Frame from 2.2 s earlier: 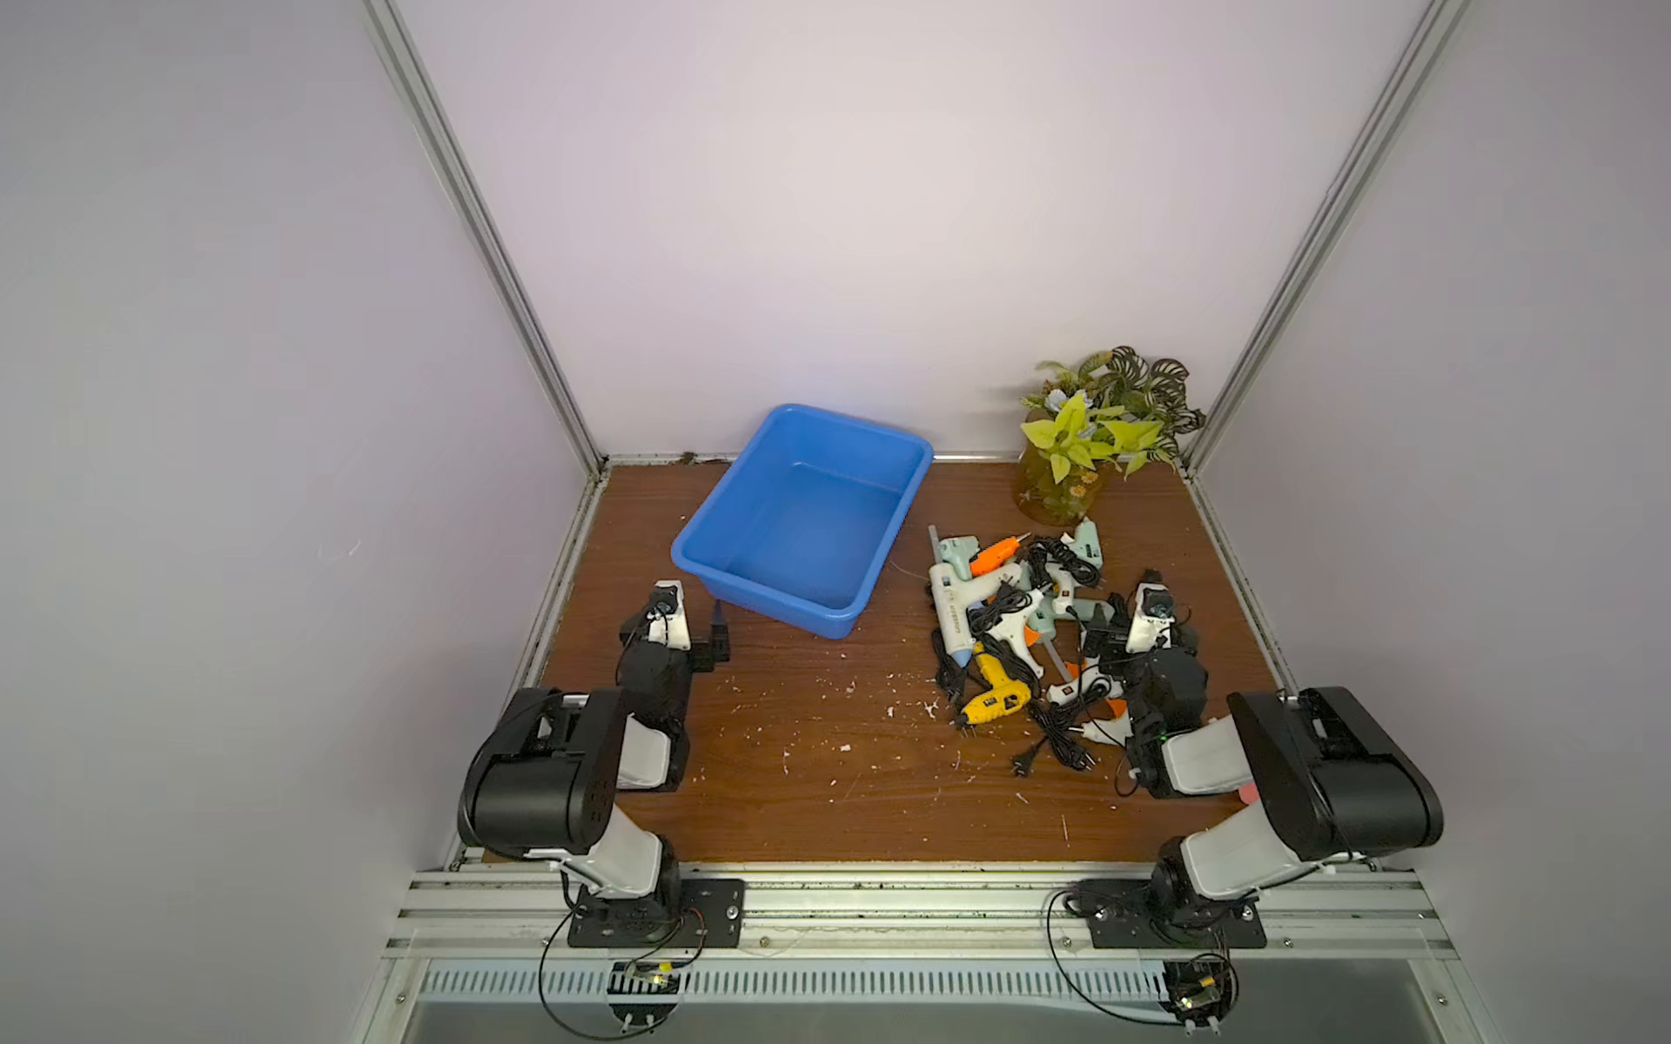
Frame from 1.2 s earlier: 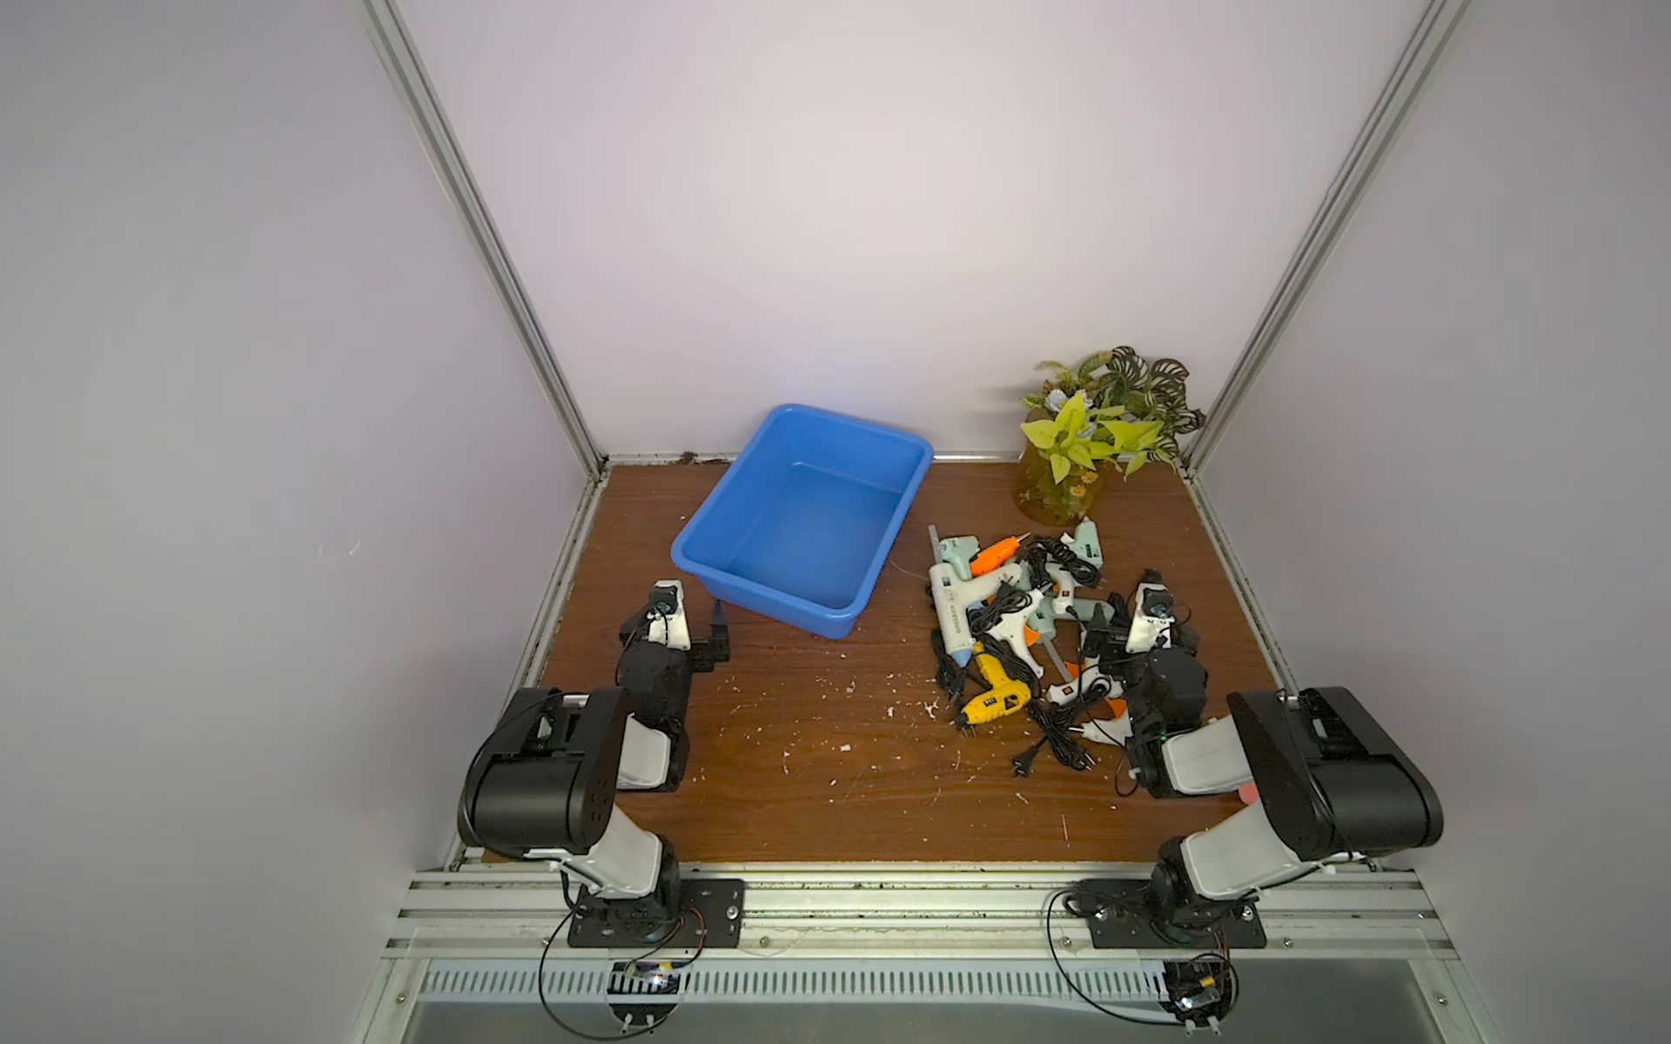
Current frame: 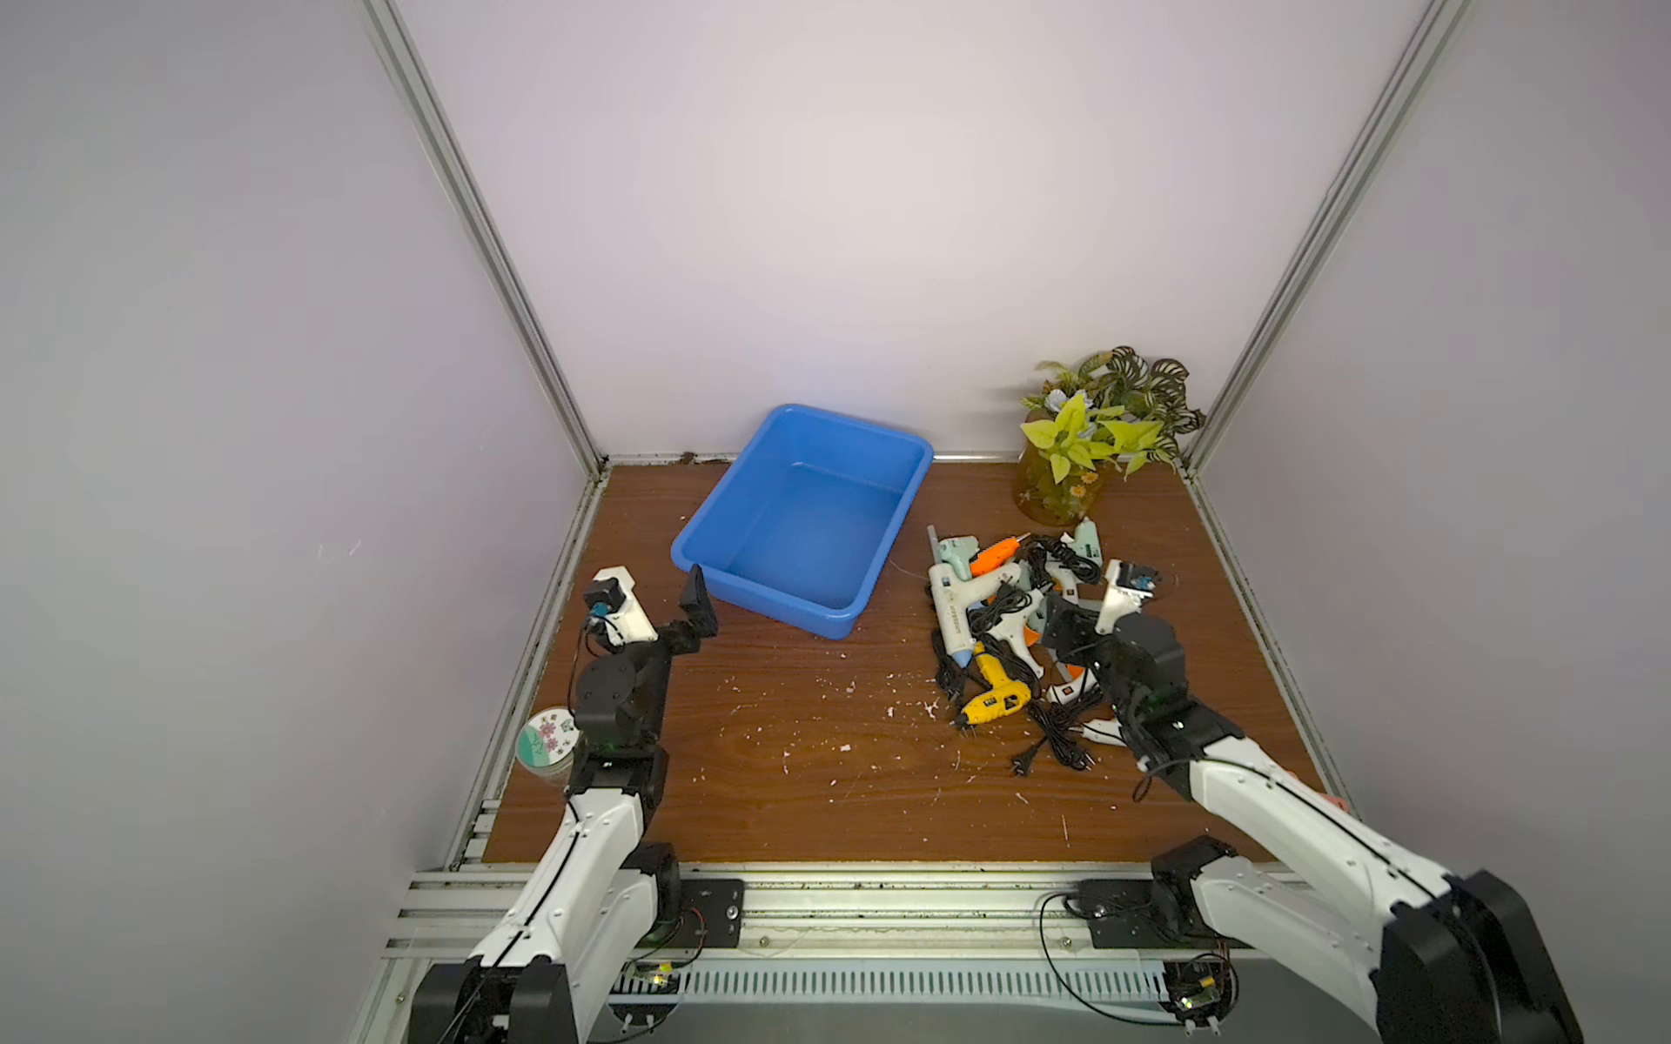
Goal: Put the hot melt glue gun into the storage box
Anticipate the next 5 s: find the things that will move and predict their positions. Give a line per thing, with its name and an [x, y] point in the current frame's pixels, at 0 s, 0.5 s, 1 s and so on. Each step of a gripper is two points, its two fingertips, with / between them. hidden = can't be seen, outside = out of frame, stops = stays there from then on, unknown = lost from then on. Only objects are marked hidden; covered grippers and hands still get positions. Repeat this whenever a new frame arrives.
large white glue gun: [966, 598] [966, 598] [966, 598] [966, 603] [974, 598] [960, 578] [940, 551] [919, 559] [911, 557] [868, 516] [778, 438]
robot's left gripper: [634, 578]/[699, 568] [652, 587]/[709, 570] [655, 590]/[711, 571] [656, 591]/[711, 572] [658, 591]/[712, 572] [686, 573]/[732, 551] [837, 556]/[878, 556] [891, 568]/[923, 576] [904, 566]/[917, 570] [874, 511]/[888, 516] [774, 438]/[790, 436]
robot's right gripper: [1052, 596]/[1103, 607] [945, 587]/[983, 586] [938, 604]/[966, 602] [942, 615]/[970, 615] [950, 633]/[972, 632] [948, 623]/[971, 619] [916, 604]/[936, 594] [898, 615]/[918, 602] [894, 613]/[915, 600] [958, 590]/[1018, 564] [992, 593]/[1060, 584]

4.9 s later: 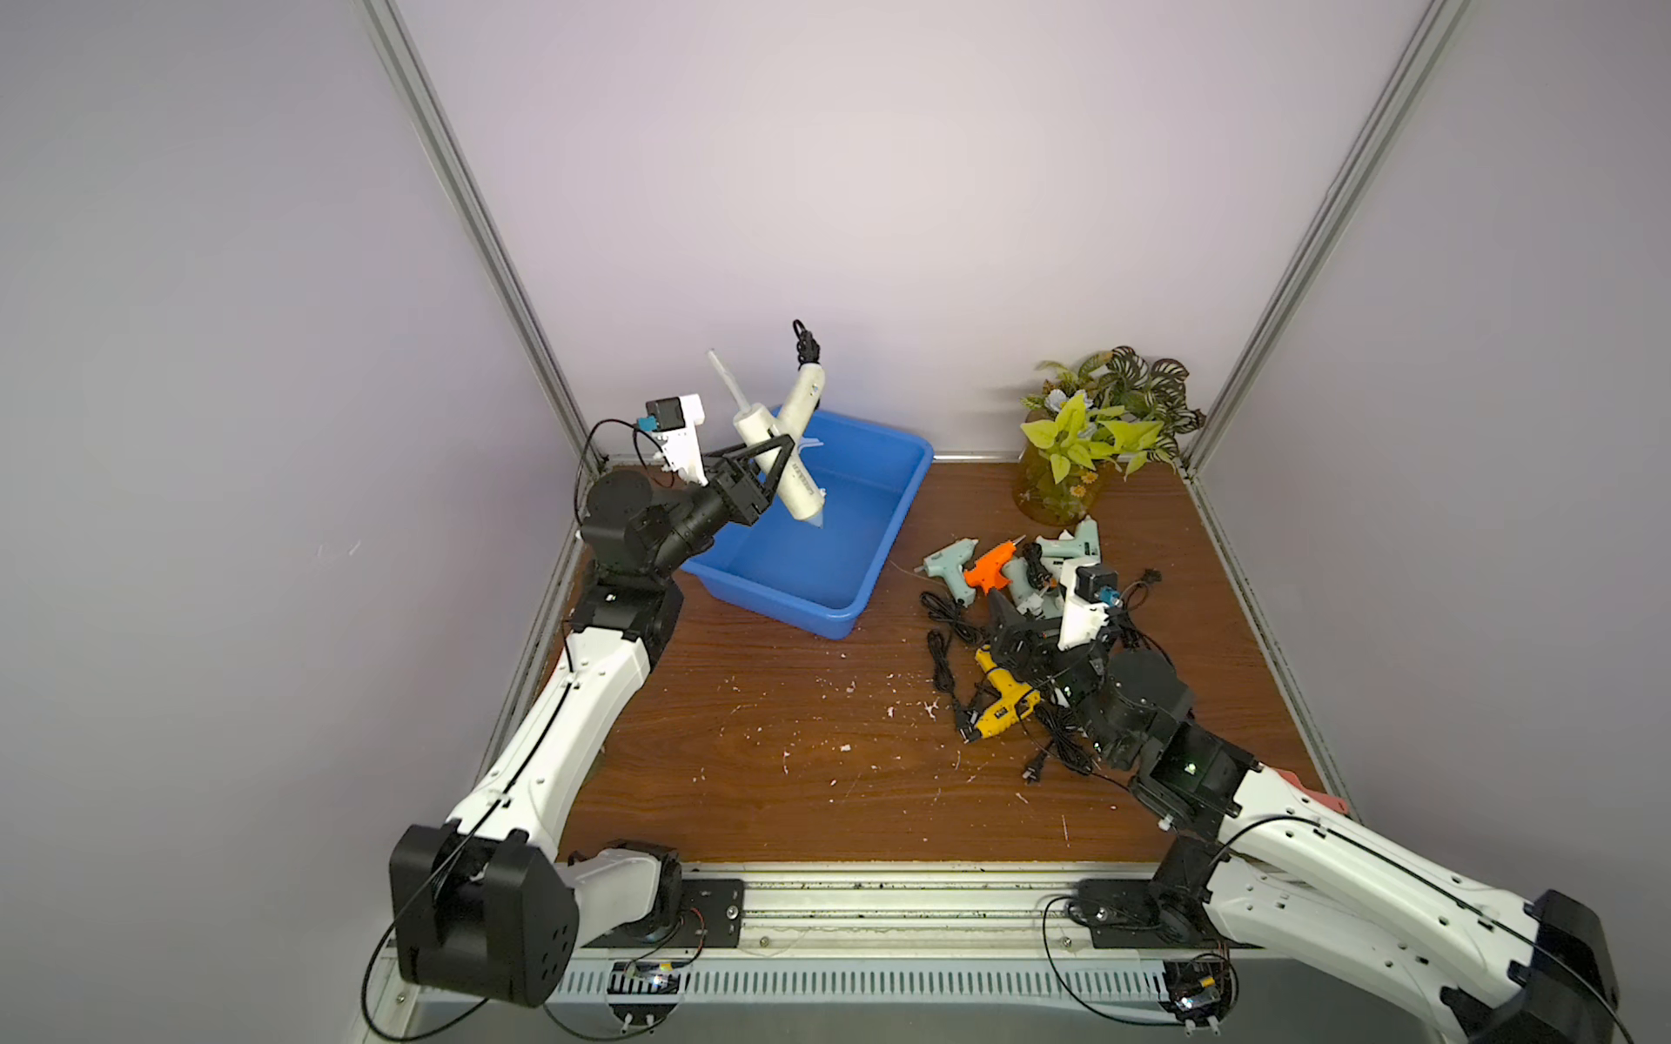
large white glue gun: [781, 441] [788, 470] [799, 509] [809, 540] stops
small white glue gun with orange trigger: hidden hidden [1125, 718] [1125, 718] [1125, 718] [1125, 718] [1125, 718] [1125, 716] [1124, 710] [1131, 678] [1141, 624]
robot's left gripper: [774, 443]/[790, 443] [800, 476]/[814, 468] [803, 506]/[817, 496] [762, 517]/[804, 494] [713, 484]/[764, 459] [684, 526]/[739, 502] [702, 535]/[755, 515] [710, 537]/[761, 517] [710, 536]/[760, 516] [710, 536]/[760, 516] [733, 538]/[780, 523]
robot's right gripper: [991, 592]/[1059, 581] [1003, 589]/[1074, 590] [1025, 584]/[1095, 597] [1025, 610]/[1080, 622] [1044, 605]/[1098, 621] [1115, 629]/[1163, 651] [1131, 679]/[1164, 698] [1132, 682]/[1151, 694] [1125, 676]/[1147, 689] [1138, 672]/[1149, 678] [1159, 583]/[1170, 587]

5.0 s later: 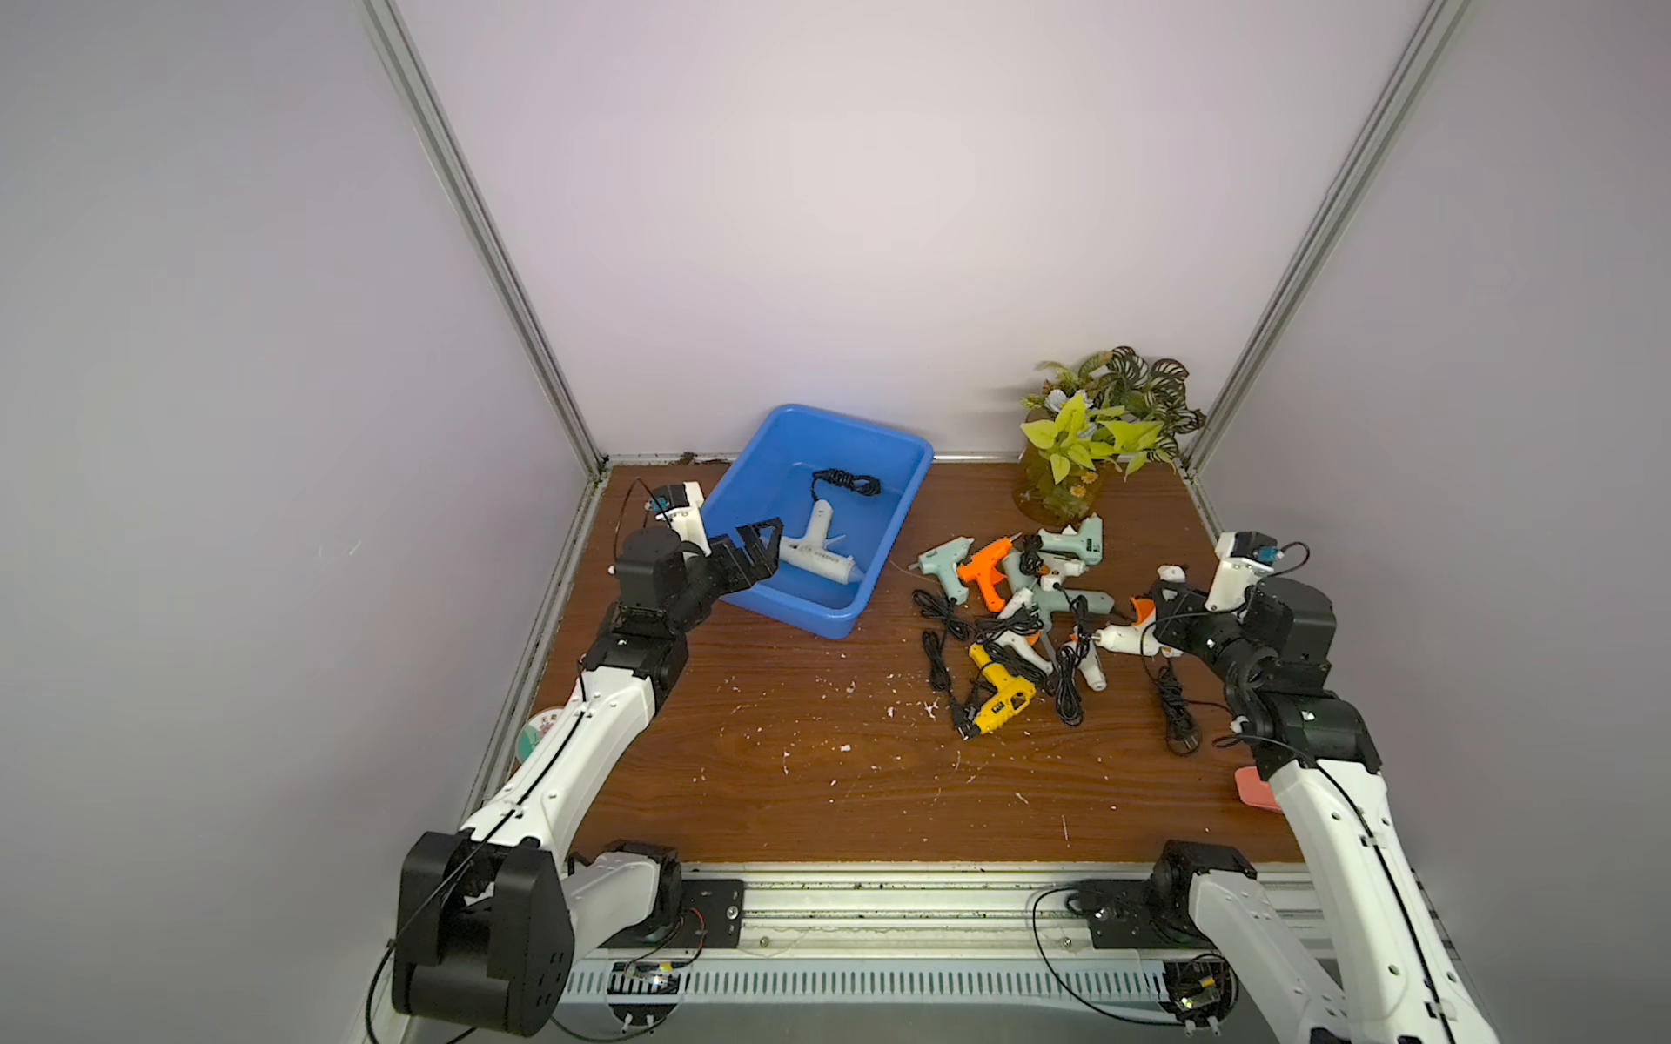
small white glue gun with orange trigger: [1141, 624] [1070, 595] [1086, 619] [1036, 610] [989, 596] [974, 588] [943, 532] [884, 432] [847, 458] [837, 495] [842, 527]
small white glue gun with orange trigger: [1081, 658] [1065, 718] stops
robot's left gripper: [733, 538]/[780, 523] [760, 542]/[804, 529] [767, 543]/[810, 531] [887, 588]/[929, 595] [948, 610]/[986, 632] [962, 620]/[976, 628] [951, 596]/[961, 601] [882, 478]/[892, 481] [824, 479]/[834, 479] [833, 515]/[842, 513] [823, 540]/[846, 535]
robot's right gripper: [1159, 583]/[1170, 588] [1083, 548]/[1095, 548] [1086, 575]/[1100, 576] [1043, 571]/[1055, 572] [982, 560]/[993, 559] [975, 555]/[986, 554] [972, 544]/[1030, 539] [1023, 540]/[1090, 544] [1022, 562]/[1092, 570] [1010, 570]/[1080, 575] [1030, 593]/[1092, 606]

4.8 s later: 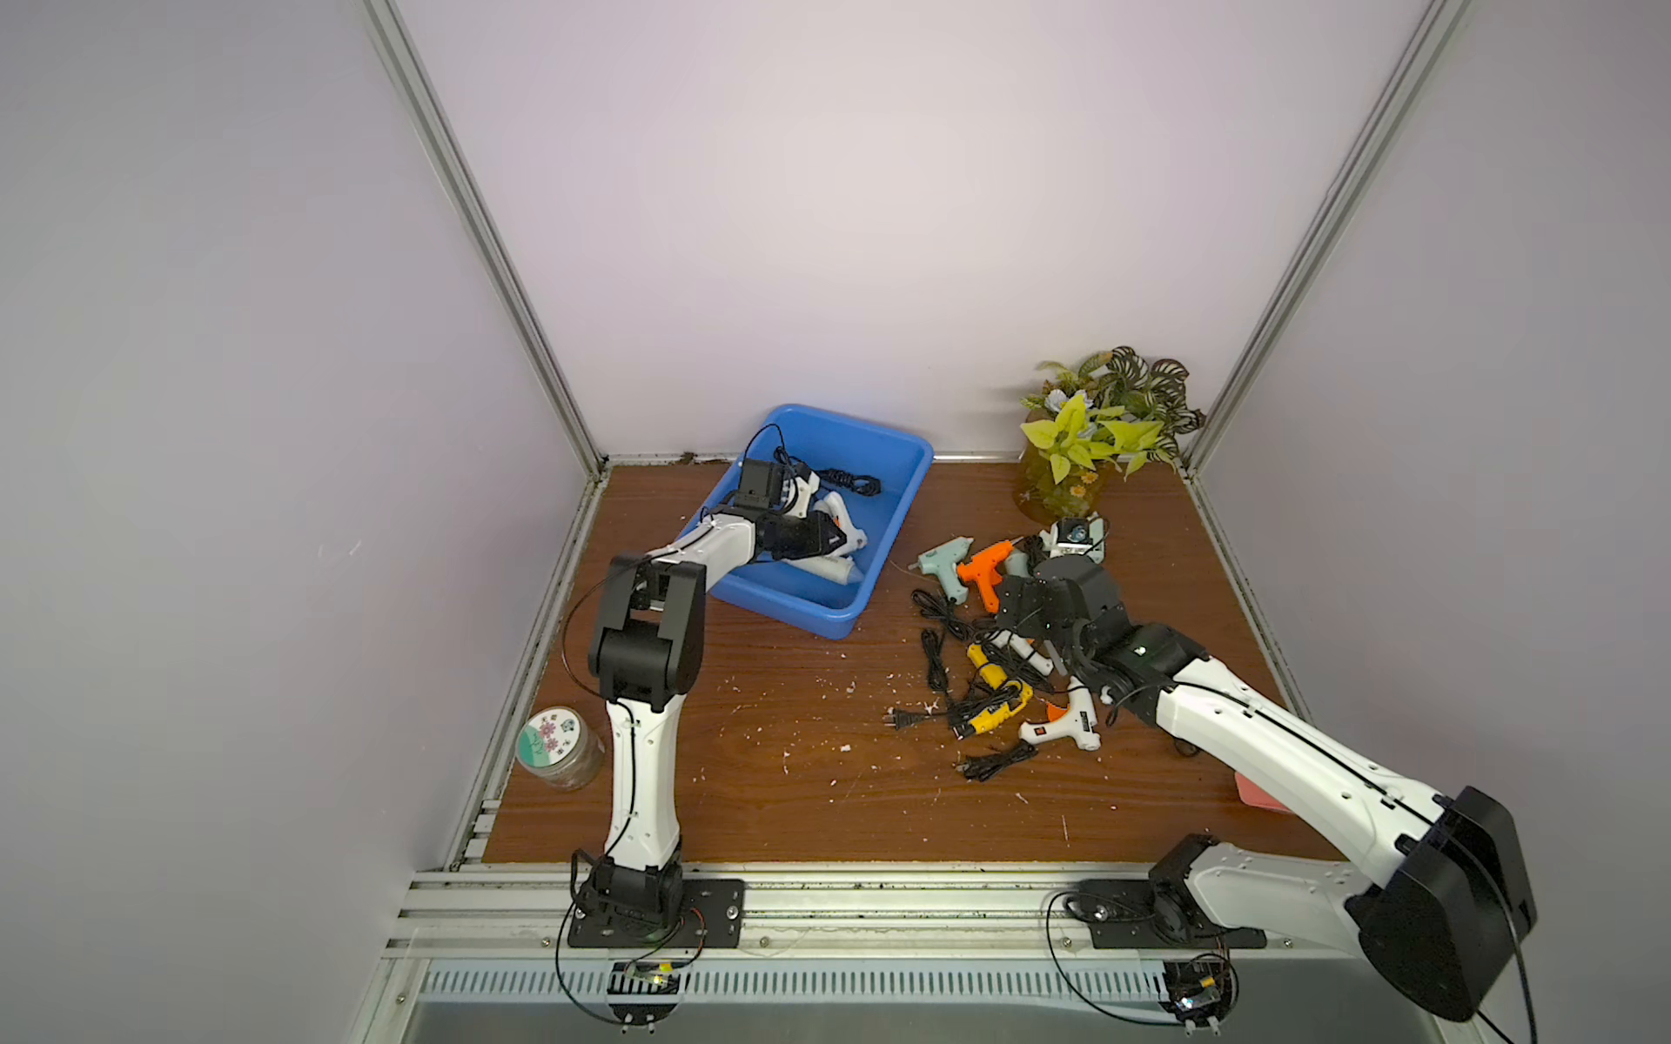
small white glue gun with orange trigger: hidden [1070, 590] [1070, 590] [1070, 589] [1068, 585] [1068, 585] [1072, 580] [1086, 565] [1023, 543] [967, 539] [910, 536]
robot's left gripper: [828, 541]/[844, 537] [792, 530]/[834, 523] [740, 512]/[797, 504] [712, 529]/[772, 520] [709, 525]/[768, 517] [710, 526]/[770, 518] [715, 530]/[774, 522] [733, 531]/[788, 524] [808, 535]/[847, 536] [857, 537]/[880, 538] [869, 539]/[884, 537]
robot's right gripper: [1010, 581]/[1078, 587] [1069, 616]/[1123, 637] [1077, 627]/[1118, 651] [1066, 606]/[1092, 631] [1055, 594]/[1078, 619] [1050, 596]/[1066, 614] [1061, 604]/[1069, 613] [1080, 594]/[1089, 603] [1023, 576]/[1031, 579] [944, 551]/[951, 551] [907, 563]/[914, 560]

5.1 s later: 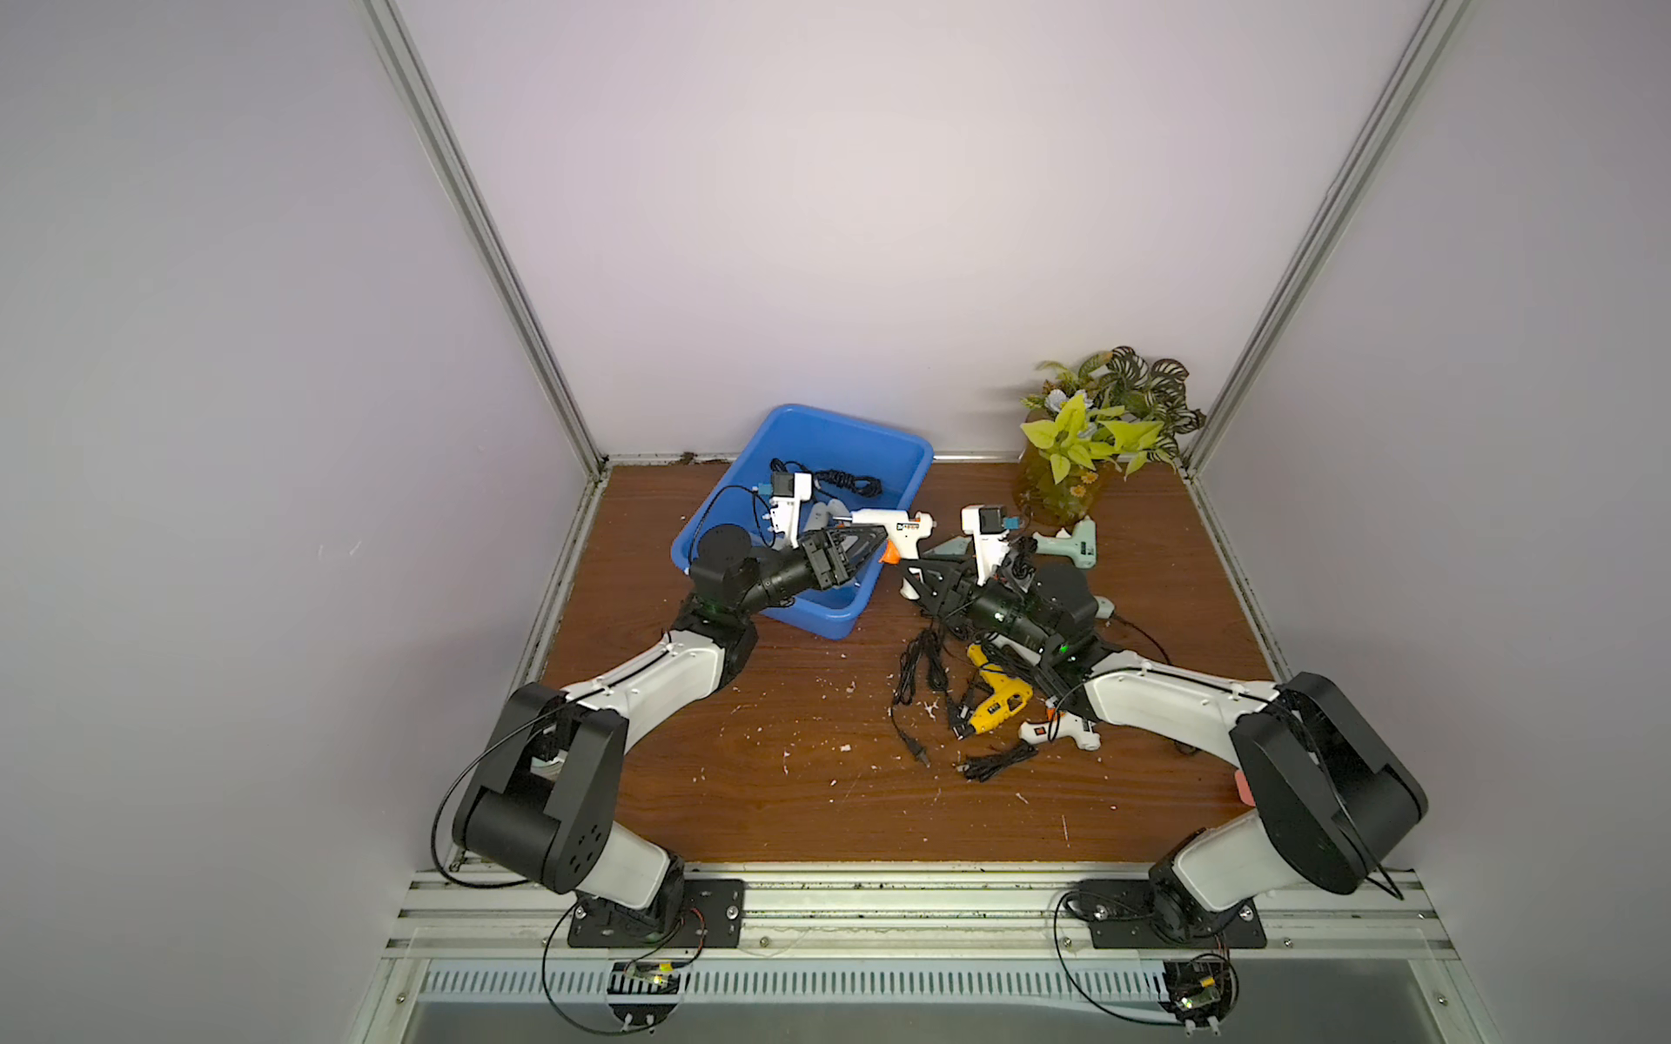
small white glue gun with orange trigger: [898, 535] [891, 515] [889, 490] [860, 434] [795, 344] [781, 410] [802, 512] [809, 519] [800, 510] stops
robot's left gripper: [869, 537]/[884, 535] [873, 531]/[878, 530] [878, 512]/[881, 512] [837, 401]/[839, 402] [772, 319]/[773, 318] [764, 392]/[768, 387] [781, 490]/[788, 485] [769, 516]/[788, 506] [719, 488]/[768, 468] [726, 524]/[770, 505] [725, 523]/[767, 504]
robot's right gripper: [902, 565]/[909, 561] [889, 570]/[895, 565] [891, 572]/[915, 557] [1000, 548]/[1056, 543] [1028, 569]/[1092, 575] [1030, 579]/[1096, 589] [1047, 586]/[1107, 602] [1074, 646]/[1121, 666] [1074, 669]/[1115, 687] [1071, 688]/[1105, 700] [1070, 689]/[1093, 696]

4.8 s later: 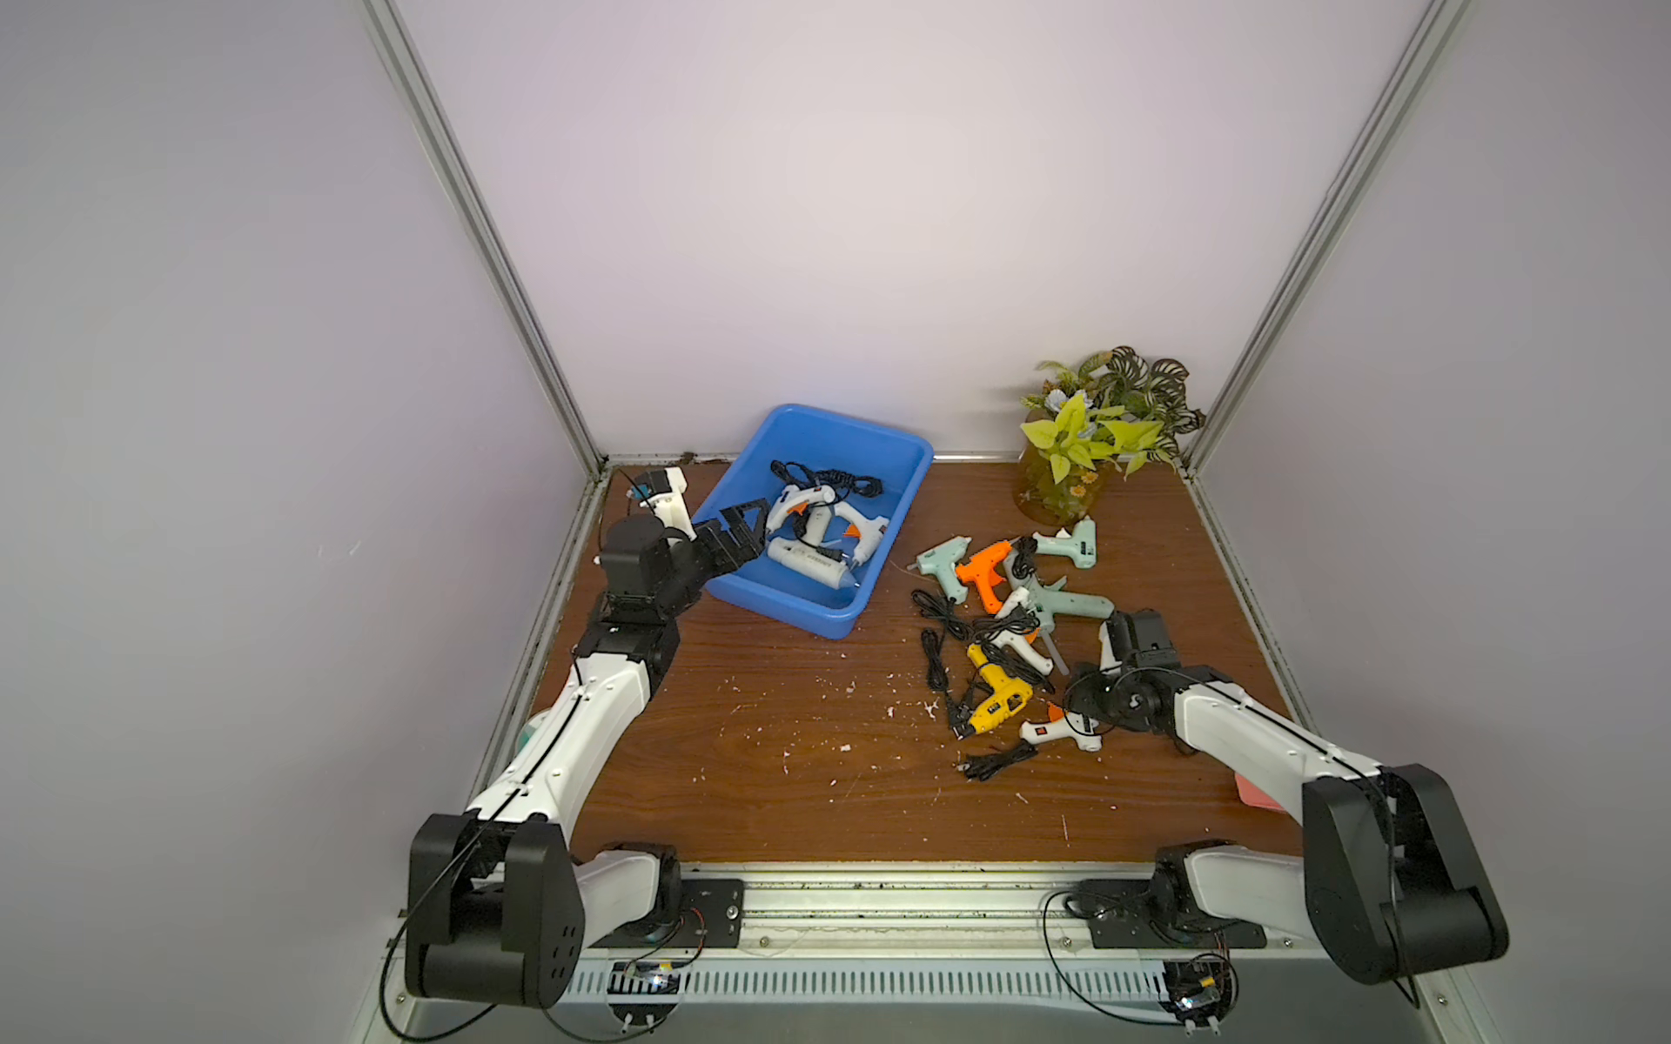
small white glue gun with orange trigger: [1065, 718] [1072, 699] [1073, 677] [1026, 639] [983, 614] [968, 605] [966, 603] [966, 603] [940, 578] [874, 516] [822, 465]
robot's left gripper: [723, 522]/[767, 504] [726, 520]/[767, 502] [745, 522]/[784, 509] [856, 560]/[895, 564] [919, 613]/[954, 632] [932, 625]/[959, 637] [949, 622]/[967, 630] [957, 622]/[965, 625] [946, 610]/[954, 614] [851, 503]/[861, 504] [812, 494]/[823, 494]
robot's right gripper: [1067, 691]/[1099, 702] [1078, 692]/[1095, 698] [1093, 638]/[1111, 642] [1037, 597]/[1054, 596] [993, 566]/[1009, 565] [981, 562]/[997, 561] [979, 563]/[995, 562] [982, 562]/[999, 561] [994, 547]/[1036, 548] [1028, 567]/[1082, 573] [1034, 583]/[1094, 592]

